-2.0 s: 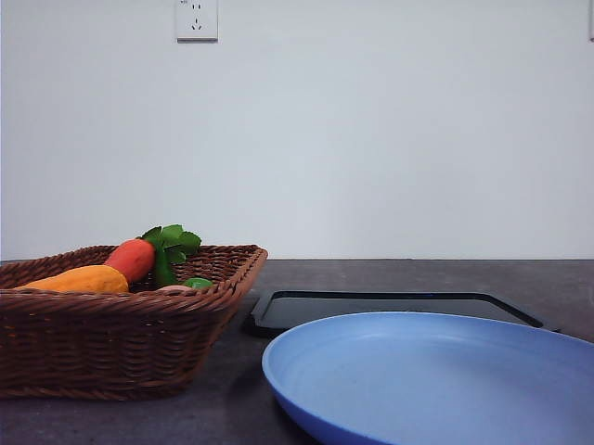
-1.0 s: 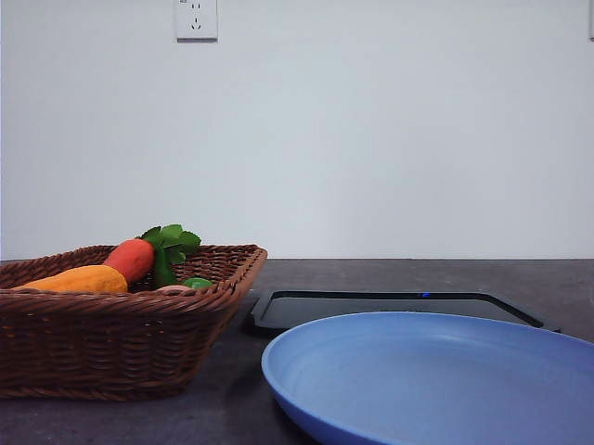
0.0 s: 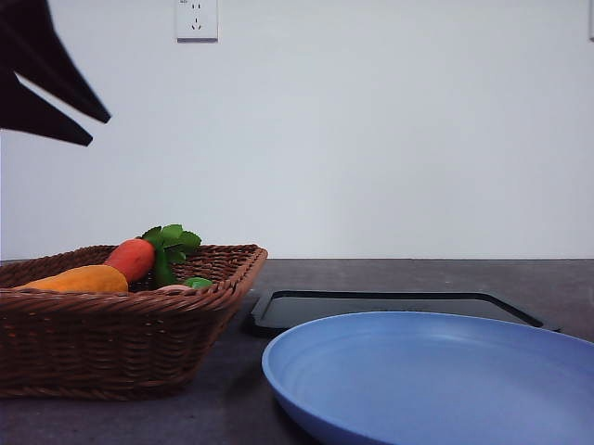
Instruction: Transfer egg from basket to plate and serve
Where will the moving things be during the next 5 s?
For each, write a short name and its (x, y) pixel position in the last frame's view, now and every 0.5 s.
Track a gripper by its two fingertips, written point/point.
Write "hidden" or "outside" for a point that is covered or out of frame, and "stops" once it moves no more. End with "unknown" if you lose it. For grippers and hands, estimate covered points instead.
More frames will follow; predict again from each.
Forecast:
brown egg: (175, 308) (175, 308) (175, 308) (175, 308) (175, 308) (175, 308) (175, 308) hidden (182, 261) (250, 202) (339, 194)
blue plate: (449, 385) (449, 385) (446, 382) (441, 361) (463, 290) (484, 249) (490, 242) (490, 242) (487, 240) (455, 230) (424, 231)
robot's left gripper: (91, 132)/(109, 109) (93, 137)/(116, 107) (94, 137)/(117, 107) (92, 141)/(120, 104) (114, 208)/(154, 168) (135, 285)/(185, 257) (165, 329)/(214, 306) (178, 340)/(208, 326) (177, 313)/(205, 301) (294, 124)/(317, 102) (382, 153)/(414, 135)
robot's right gripper: outside (592, 360)/outside (565, 399)/(575, 404) (561, 355)/(561, 355) (578, 260)/(578, 260) outside outside outside outside (577, 212)/(577, 212) (532, 229)/(532, 229)

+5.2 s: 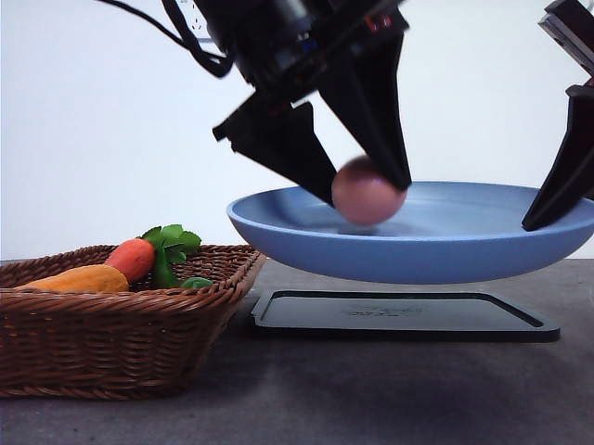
brown egg: (368, 191) (371, 190) (384, 213) (377, 235) (329, 285) (335, 285) (342, 286) (338, 286) stops
blue plate: (414, 232) (407, 225) (413, 248) (415, 249) (397, 296) (399, 297) stops
robot's left gripper: (388, 198)/(422, 184) (377, 208)/(439, 182) (340, 92)/(396, 47) outside outside outside outside (55, 13)/(55, 13) (25, 89)/(25, 89) (3, 76)/(3, 76) outside
robot's right gripper: (529, 228)/(529, 228) (523, 225)/(523, 225) (529, 258)/(529, 258) (502, 255)/(502, 255) (475, 305)/(478, 307) (486, 292)/(505, 304) (521, 141)/(521, 141) (476, 92)/(476, 92) (500, 186)/(500, 186) stops

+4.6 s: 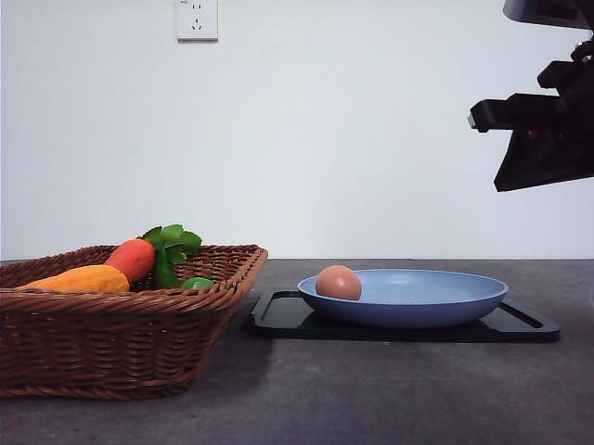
robot's right gripper: (499, 183)/(499, 183) (499, 183)/(499, 183) (499, 183)/(499, 183) (499, 183)/(499, 183) (499, 183)/(499, 183) outside outside outside stops

